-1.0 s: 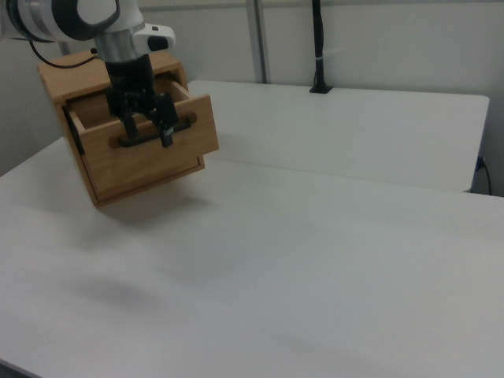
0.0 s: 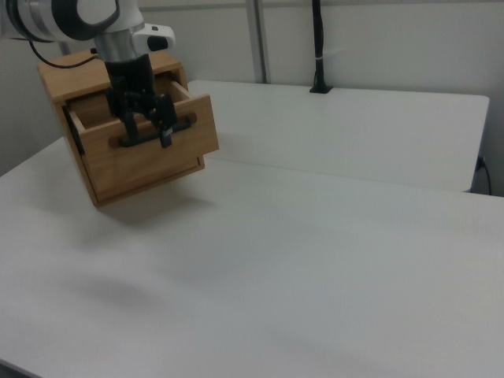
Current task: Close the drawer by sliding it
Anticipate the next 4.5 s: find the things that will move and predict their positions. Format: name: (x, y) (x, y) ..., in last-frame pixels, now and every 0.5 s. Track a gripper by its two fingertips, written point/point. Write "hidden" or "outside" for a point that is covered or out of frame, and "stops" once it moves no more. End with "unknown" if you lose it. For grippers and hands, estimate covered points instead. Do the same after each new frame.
wooden drawer with black handle: (142, 132) (142, 132) (141, 132) (140, 130) (135, 123) (129, 115) (124, 109) stops
gripper: (167, 145)/(135, 137) (156, 148)/(149, 146) (172, 157)/(171, 157) (176, 157)/(175, 157) (153, 145)/(153, 145) (137, 129)/(136, 128) (135, 118)/(135, 118) (136, 116)/(136, 116) (140, 125)/(140, 125) (163, 140)/(163, 140)

